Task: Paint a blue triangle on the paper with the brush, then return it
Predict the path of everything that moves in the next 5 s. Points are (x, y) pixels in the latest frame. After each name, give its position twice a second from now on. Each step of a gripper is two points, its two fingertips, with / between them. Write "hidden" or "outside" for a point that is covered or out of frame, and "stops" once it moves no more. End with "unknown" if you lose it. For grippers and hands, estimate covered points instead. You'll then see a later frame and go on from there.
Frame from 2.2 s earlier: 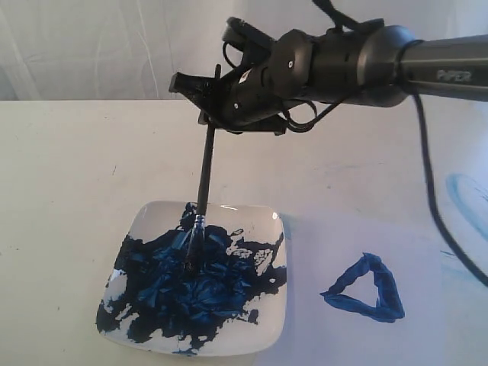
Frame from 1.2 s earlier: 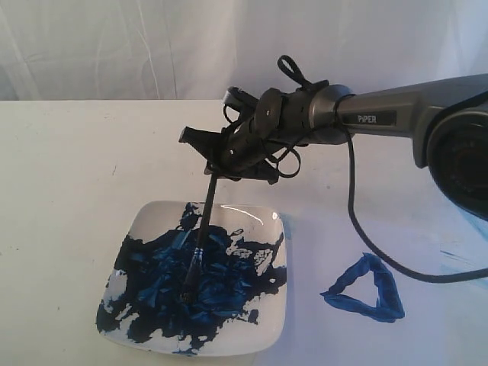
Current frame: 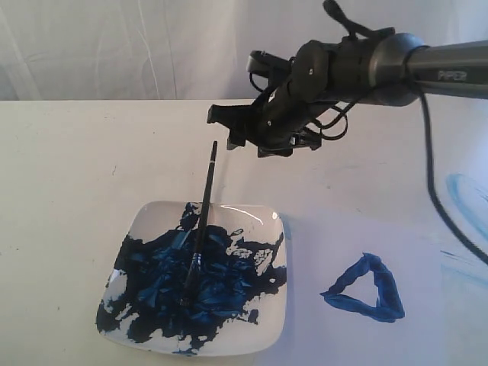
robot's left gripper: outside outside (11, 250)/(13, 253) stops
robot's right gripper: (229, 143)/(259, 151) (320, 109)/(321, 109) (371, 119)/(372, 119) (379, 112)/(379, 112) outside outside outside outside outside outside outside

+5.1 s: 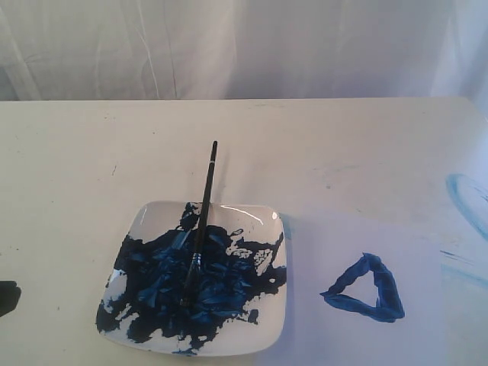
robot's left gripper: (11, 250)/(13, 253) (8, 246)/(10, 250) outside outside outside outside outside outside outside stops

